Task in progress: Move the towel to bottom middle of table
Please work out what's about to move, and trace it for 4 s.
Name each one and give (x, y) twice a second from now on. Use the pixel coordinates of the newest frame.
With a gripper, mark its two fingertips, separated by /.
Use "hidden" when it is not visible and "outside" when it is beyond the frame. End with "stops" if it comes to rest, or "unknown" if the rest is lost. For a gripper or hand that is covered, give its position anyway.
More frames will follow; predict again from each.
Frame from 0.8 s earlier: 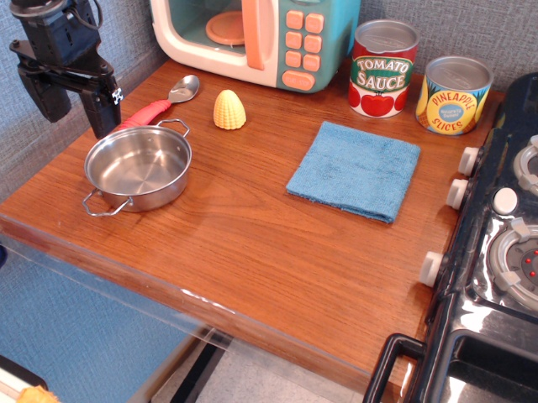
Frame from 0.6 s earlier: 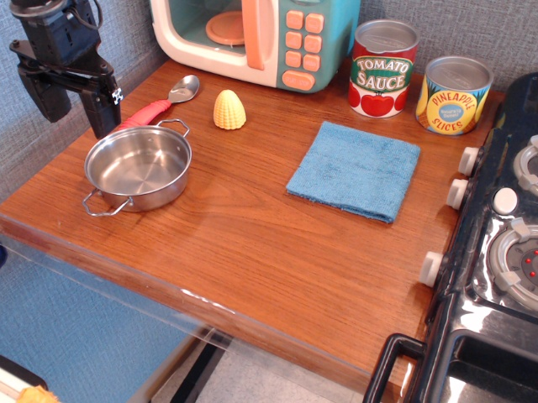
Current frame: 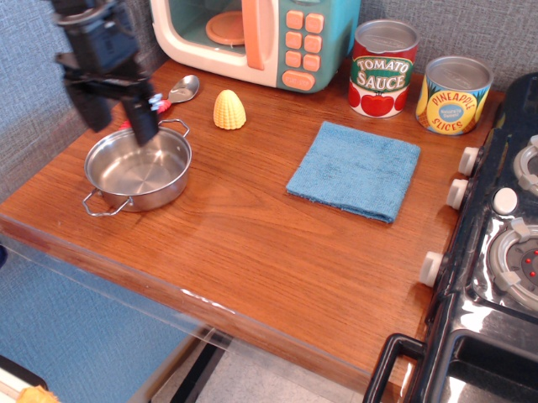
blue towel: (355, 170) (355, 170) (346, 177) (323, 192) (301, 208) (280, 223) (263, 233) (246, 244) (230, 254)
black robot gripper: (99, 127)/(145, 141) (233, 135)/(288, 149) (307, 149)/(367, 163) (292, 171)/(348, 188) (277, 193)/(330, 212) (262, 208)/(313, 229) (247, 193)/(300, 213) (231, 179)/(287, 197) (216, 165)/(274, 181)

